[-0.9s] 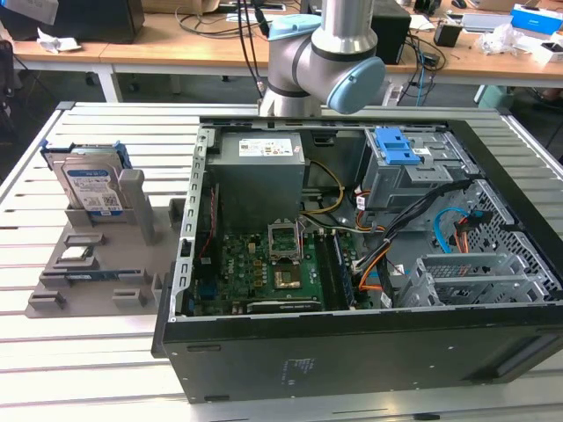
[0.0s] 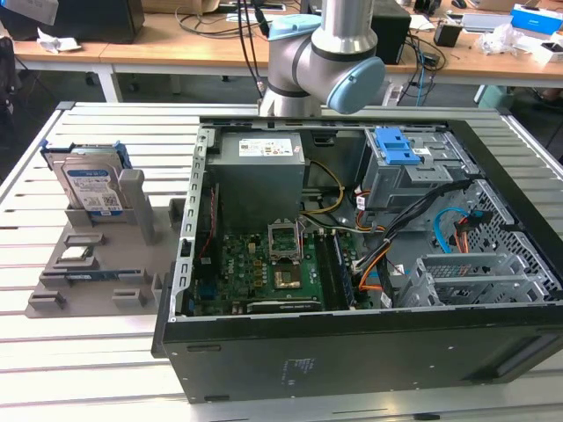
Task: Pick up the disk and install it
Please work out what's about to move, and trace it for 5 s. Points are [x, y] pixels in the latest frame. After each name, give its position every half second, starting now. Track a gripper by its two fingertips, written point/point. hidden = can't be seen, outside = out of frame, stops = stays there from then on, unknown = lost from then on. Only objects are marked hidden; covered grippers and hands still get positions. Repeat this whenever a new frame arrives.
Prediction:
gripper: outside [2, 135]/outside [4, 133]/outside [11, 123]/outside [18, 115]/[2, 133] [22, 109]/[8, 126] [29, 102]/[14, 118] [34, 102]/[20, 117] [35, 104]/[22, 120] [36, 107]/[23, 122] [37, 109]/[25, 125]

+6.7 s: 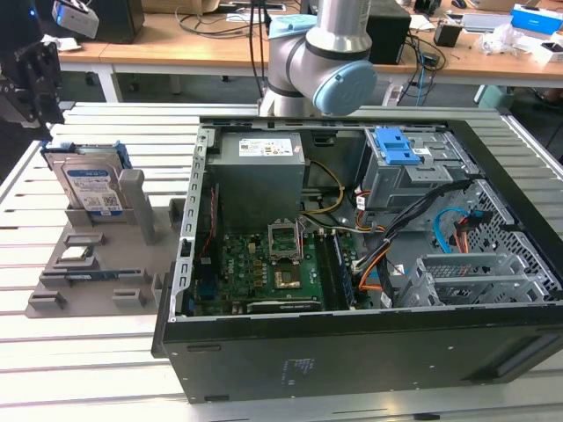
gripper: [45, 125]/[33, 140] [44, 131]/[31, 147] [44, 135]/[31, 152] [56, 137]/[44, 154] [63, 144]/[52, 161] [67, 151]/[57, 167] [70, 157]/[60, 173] [73, 162]/[63, 179] [77, 166]/[68, 183] stops

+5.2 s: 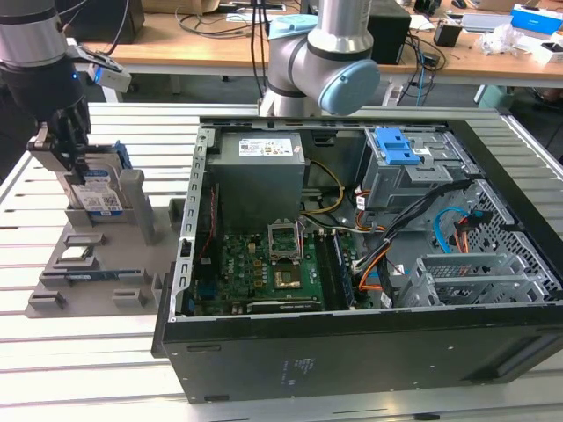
hard disk in blue caddy: [93, 182] [93, 182] [93, 182] [93, 182] [94, 180] [94, 180] [94, 180] [94, 179] [93, 178] [92, 174] [90, 170]
gripper: [77, 169]/[68, 185] [78, 168]/[70, 185] [79, 167]/[72, 184] [78, 167]/[70, 184] [78, 168]/[71, 183] [77, 170]/[72, 182] [77, 170]/[72, 182] [77, 170]/[71, 181] [76, 167]/[70, 179] [73, 162]/[68, 174] [71, 159]/[66, 170]

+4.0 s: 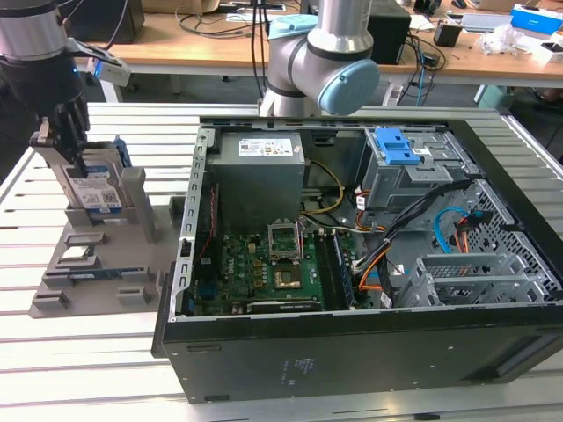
hard disk in blue caddy: [93, 178] [92, 174] [90, 170] [89, 166] [87, 161] [84, 155] [82, 149] [80, 143] [78, 137] [75, 131] [73, 125]
gripper: [76, 167]/[70, 179] [73, 162]/[68, 174] [71, 159]/[66, 170] [69, 154]/[63, 166] [66, 148]/[60, 160] [64, 143]/[57, 154] [61, 136]/[54, 148] [57, 130]/[51, 141] [54, 123]/[47, 134] [52, 117]/[45, 128] [48, 109]/[41, 121]

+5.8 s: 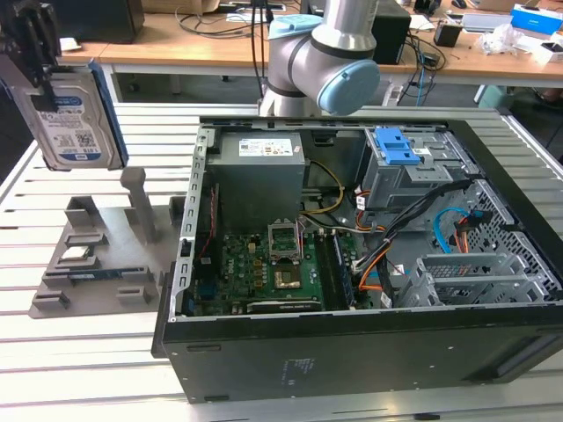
hard disk in blue caddy: [69, 116] [66, 111] [64, 104] [60, 95] [56, 87] [53, 78] [49, 69] [44, 55] [39, 41] [34, 29] [31, 20]
gripper: [44, 100]/[36, 111] [41, 94]/[33, 105] [37, 86]/[29, 97] [33, 78]/[25, 89] [29, 69]/[20, 80] [25, 60]/[15, 70] [19, 47]/[9, 57] [11, 32]/[1, 41] [5, 17]/outside outside outside

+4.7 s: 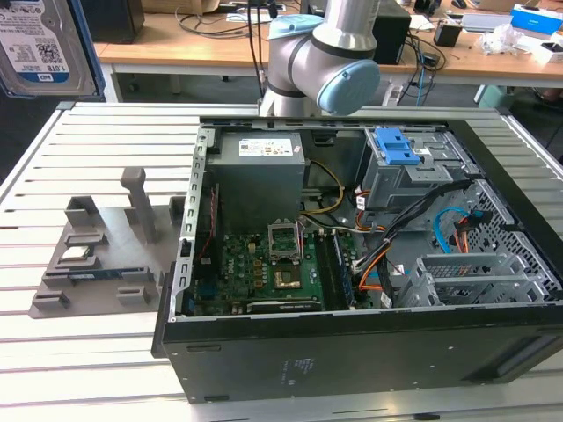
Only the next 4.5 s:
hard disk in blue caddy: [33, 25] [30, 17] [27, 11] [25, 8] [23, 6] [21, 4] hidden hidden hidden hidden

